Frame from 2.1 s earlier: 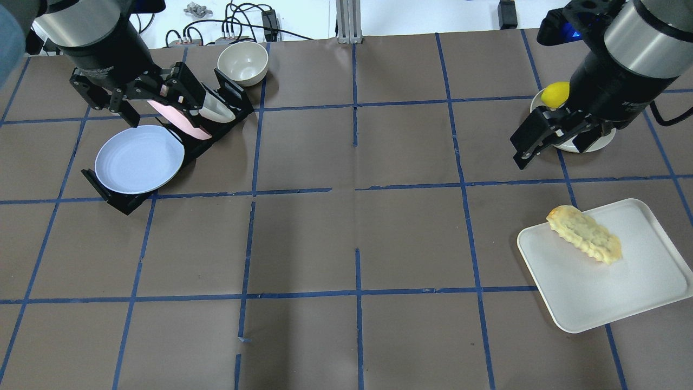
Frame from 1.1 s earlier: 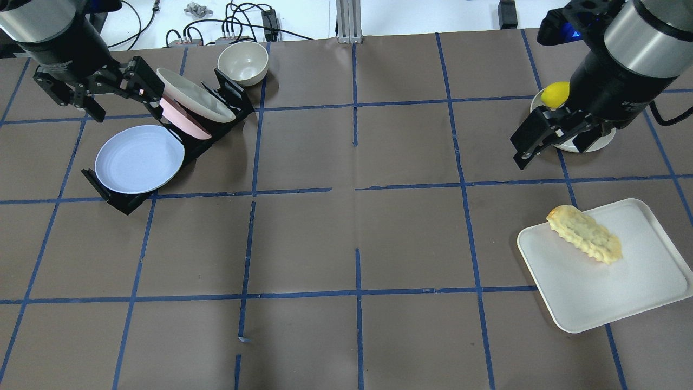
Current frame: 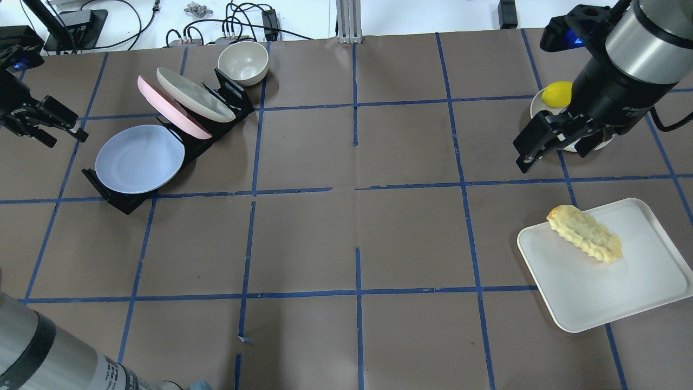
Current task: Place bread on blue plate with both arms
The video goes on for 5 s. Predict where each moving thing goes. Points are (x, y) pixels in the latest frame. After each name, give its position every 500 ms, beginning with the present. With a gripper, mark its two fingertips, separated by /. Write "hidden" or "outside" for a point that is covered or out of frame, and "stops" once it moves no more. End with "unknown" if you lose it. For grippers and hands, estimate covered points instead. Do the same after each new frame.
blue plate: (140, 159) (140, 159) (140, 159) (140, 159) (140, 159) (136, 157) (126, 155) (114, 154) (103, 155) (105, 159) (159, 173)
long yellow bread: (585, 234) (585, 234) (585, 234) (585, 234) (585, 234) (584, 233) (585, 229) (591, 221) (585, 210) (572, 191) (540, 177)
robot's left gripper: (56, 143)/(85, 138) (85, 151)/(109, 145) (96, 159)/(119, 152) (103, 163)/(124, 156) (113, 166)/(127, 161) (111, 158)/(116, 156) (100, 152)/(103, 150) (85, 149)/(88, 148) (70, 148)/(73, 147) (67, 152)/(71, 151) (120, 165)/(125, 164)
robot's right gripper: (522, 168)/(577, 154) (523, 170)/(577, 156) (572, 194)/(612, 176) (601, 231)/(629, 207) (600, 241)/(626, 217) (590, 256)/(615, 234) (588, 254)/(605, 241) (601, 240)/(609, 236) (593, 229)/(604, 225) (583, 208)/(596, 205) (548, 197)/(564, 193)

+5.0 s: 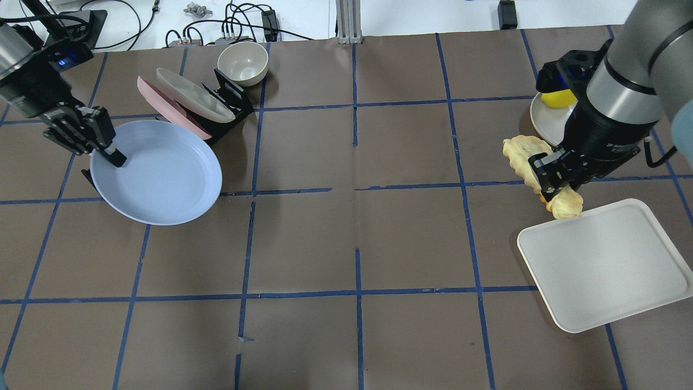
blue plate: (156, 172) (241, 184) (307, 178) (342, 180) (361, 188) (367, 193) stops
long yellow bread: (541, 177) (525, 177) (514, 181) (505, 185) (503, 188) (499, 189) (442, 184) (366, 176) (355, 184) (358, 197) (358, 197)
robot's left gripper: (117, 164)/(122, 163) (205, 182)/(209, 181) (274, 178)/(279, 176) (310, 180)/(315, 178) (328, 187)/(333, 185) (289, 175)/(318, 167) (202, 161)/(248, 155) (146, 157)/(202, 157) (139, 173)/(196, 174) (130, 166)/(188, 167) (128, 163)/(187, 163)
robot's right gripper: (550, 197)/(566, 193) (528, 197)/(546, 193) (516, 201)/(535, 198) (504, 206)/(524, 203) (504, 210)/(523, 207) (502, 211)/(521, 208) (436, 194)/(453, 191) (358, 187)/(371, 183) (354, 191)/(374, 185) (347, 187)/(386, 176) (379, 163)/(421, 152)

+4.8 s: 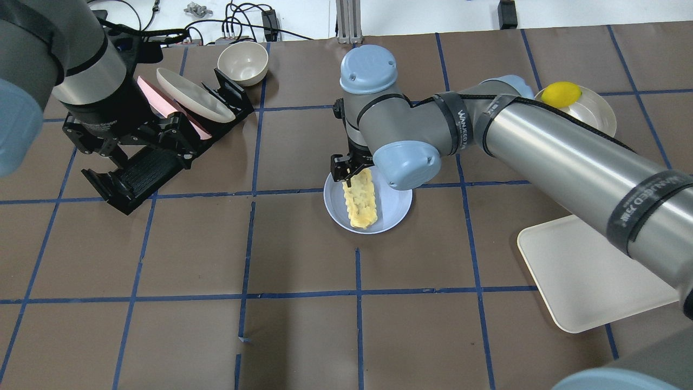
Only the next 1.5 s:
robot's right gripper: (363, 172)/(403, 163) (432, 147)/(477, 135) (500, 154)/(554, 140) (505, 162)/(563, 146)

